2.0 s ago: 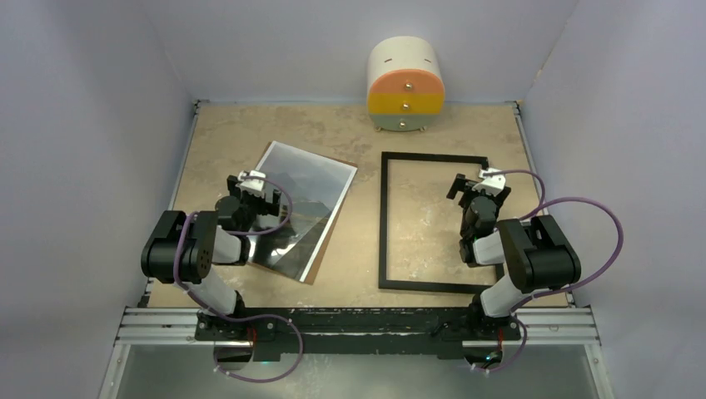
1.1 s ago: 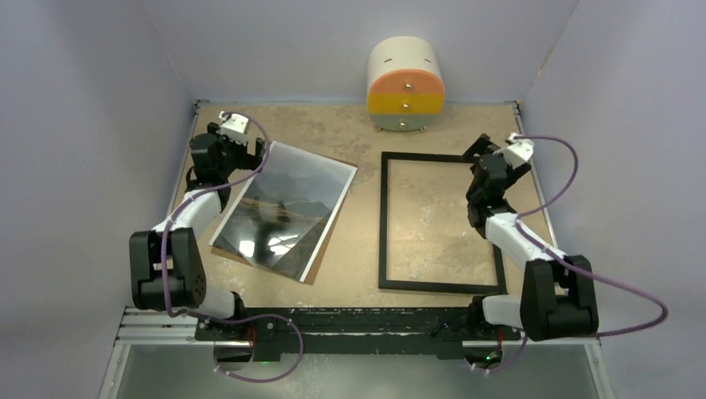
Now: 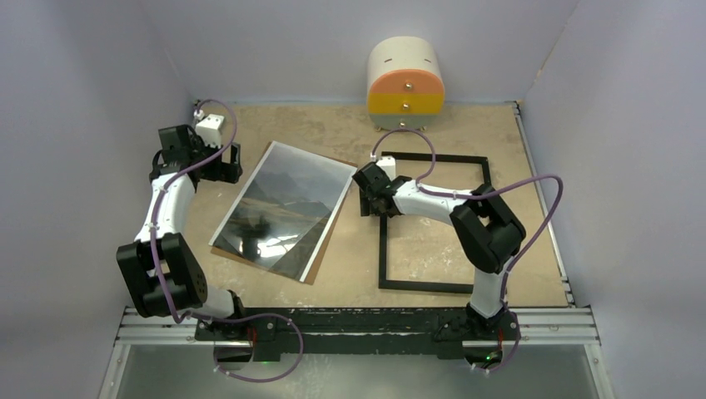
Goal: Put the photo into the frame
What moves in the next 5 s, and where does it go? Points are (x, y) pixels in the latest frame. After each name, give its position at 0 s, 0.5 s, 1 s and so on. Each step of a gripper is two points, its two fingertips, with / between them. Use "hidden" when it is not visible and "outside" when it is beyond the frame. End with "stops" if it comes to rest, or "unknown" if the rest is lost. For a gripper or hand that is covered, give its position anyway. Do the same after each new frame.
picture frame: (437, 222) (436, 222) (426, 220) (385, 206) (360, 203) (354, 199) (366, 197) (382, 197) (397, 199) (411, 203) (405, 205)
robot's left gripper: (210, 164)/(241, 171) (216, 167)/(246, 174) (219, 166)/(248, 173) (229, 170)/(256, 176) (245, 161)/(272, 172) (267, 150)/(294, 164) (327, 129)/(352, 151) (350, 131)/(374, 153) (339, 143)/(363, 166) (319, 184)/(338, 209) (318, 183)/(337, 208)
robot's right gripper: (373, 208)/(398, 207) (378, 209)/(392, 210) (375, 211)/(380, 212) (334, 173)/(338, 174) (315, 164)/(319, 167) (334, 153)/(336, 157) (360, 152)/(364, 165) (385, 150)/(394, 165) (402, 152)/(413, 162) (436, 178)/(441, 181) (441, 191)/(448, 193)

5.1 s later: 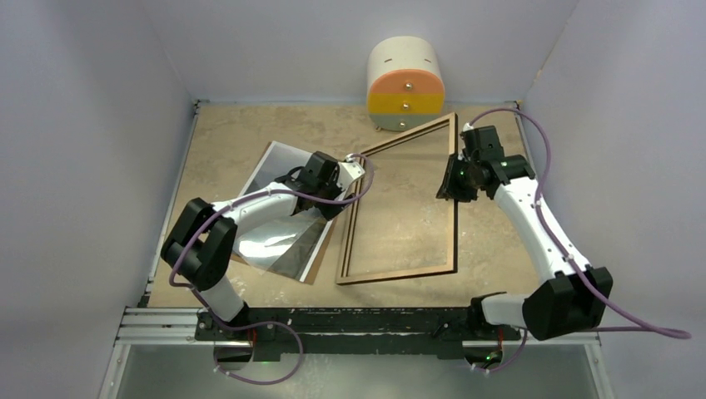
picture frame: (403, 205) (380, 210) (372, 216) (375, 222) (385, 223) (394, 223) stops
landscape photo: (286, 209) (268, 211) (259, 212) stops
brown backing board: (287, 211) (272, 212) (264, 213) stops
clear plastic sheet: (286, 209) (268, 211) (259, 212) stops
robot's left gripper: (317, 183)/(336, 208) (305, 184)/(323, 209) (301, 185)/(320, 210) (305, 191)/(322, 216) (316, 196)/(331, 222) (315, 193)/(332, 218) (269, 140)/(294, 160) (166, 159)/(195, 167) (165, 178)/(192, 186) (170, 181)/(197, 187) (186, 182)/(212, 188)
robot's right gripper: (439, 195)/(445, 197) (421, 216)/(427, 217) (423, 225)/(429, 226) (424, 223)/(437, 225) (435, 218)/(443, 219) (447, 222)/(463, 227) (425, 176)/(455, 187) (310, 171)/(337, 172) (305, 191)/(330, 193) (305, 181)/(327, 189) (308, 174)/(327, 186)

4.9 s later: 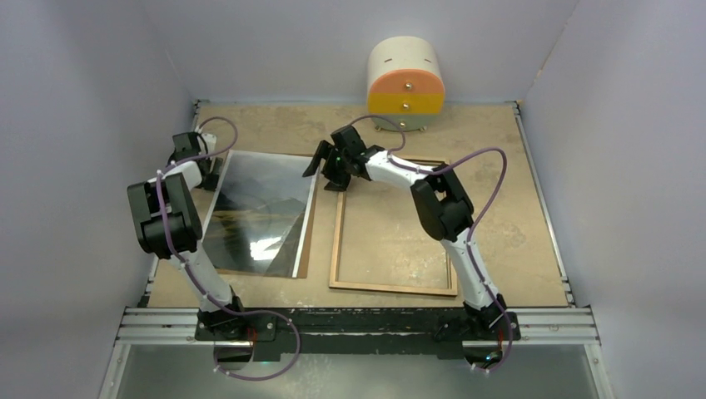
clear plastic sheet: (259, 212) (265, 213) (267, 211) (268, 210) (268, 210) (290, 209) (345, 214) (356, 220) (360, 227) stops
robot's left gripper: (182, 181)/(208, 187) (193, 185)/(219, 192) (195, 182)/(219, 190) (196, 181)/(219, 190) (198, 182)/(220, 191) (190, 183)/(219, 194) (241, 163)/(265, 183) (273, 175)/(291, 199) (285, 175)/(303, 200) stops
robot's right gripper: (307, 176)/(327, 187) (313, 168)/(330, 182) (310, 167)/(322, 182) (300, 161)/(312, 172) (293, 169)/(298, 174) (315, 171)/(315, 171) (405, 185)/(405, 185) (409, 196)/(429, 203) (411, 215)/(438, 227) (398, 235)/(418, 252) (388, 231)/(401, 248)

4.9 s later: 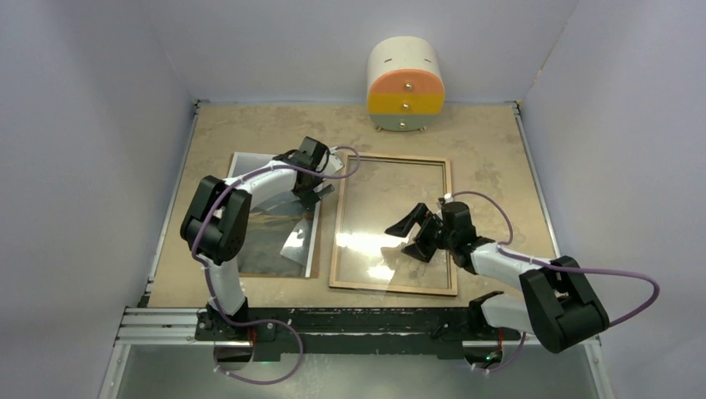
picture frame: (394, 223) (394, 223) (394, 223) (394, 223) (394, 223) (393, 223) (389, 225) (385, 226) (375, 228) (363, 229) (362, 229)
landscape photo: (268, 214) (268, 214) (268, 214) (268, 214) (268, 214) (267, 214) (260, 214) (252, 214) (247, 213) stops
brown backing board: (271, 215) (271, 215) (271, 215) (271, 215) (271, 215) (270, 215) (263, 215) (257, 215) (251, 215) stops
clear plastic sheet: (360, 227) (362, 226) (364, 225) (371, 223) (379, 221) (389, 221) (386, 221) (383, 221) (375, 220) (361, 216) (357, 217)
robot's left gripper: (289, 177)/(306, 202) (290, 178)/(308, 203) (291, 178)/(308, 203) (291, 178)/(308, 203) (298, 174)/(315, 199) (308, 176)/(326, 199) (309, 179)/(326, 203) (290, 173)/(307, 198) (305, 167)/(324, 190) (277, 164)/(299, 182) (239, 153)/(266, 166)
robot's right gripper: (387, 231)/(402, 249) (393, 225)/(400, 241) (390, 213)/(393, 228) (381, 203)/(381, 203) (403, 203)/(403, 203) (424, 209)/(424, 209) (431, 214)/(431, 214) (425, 218)/(425, 218) (403, 222)/(403, 222) (395, 204)/(395, 204) (382, 185)/(382, 185)

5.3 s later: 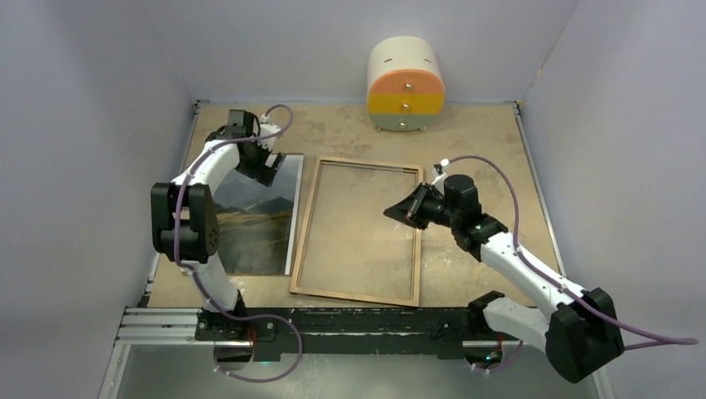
robot's left gripper: (245, 170)/(271, 183) (266, 183)/(289, 200) (270, 183)/(292, 201) (273, 185)/(295, 202) (276, 188)/(297, 206) stops
robot's right gripper: (385, 212)/(385, 212) (393, 225)/(393, 225) (396, 223)/(396, 223) (395, 221)/(395, 221) (388, 213)/(388, 213) (386, 214)/(386, 214) (387, 217)/(387, 217) (391, 218)/(391, 218) stops

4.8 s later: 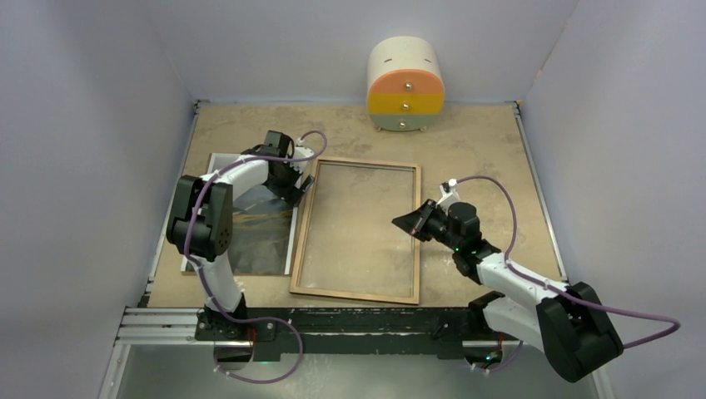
clear plastic sheet: (361, 227) (360, 226) (359, 225) (357, 224) (356, 223) (353, 219) (351, 216) (350, 216) (350, 216) (351, 218) (354, 224)
robot's right gripper: (393, 220)/(393, 220) (391, 216)/(391, 216) (388, 211)/(388, 211) (386, 212)/(386, 212) (382, 210)/(382, 210) (377, 206)/(377, 206) (372, 204)/(372, 204) (367, 202)/(367, 202) (371, 204)/(371, 204) (374, 209)/(374, 209) (386, 215)/(386, 215)

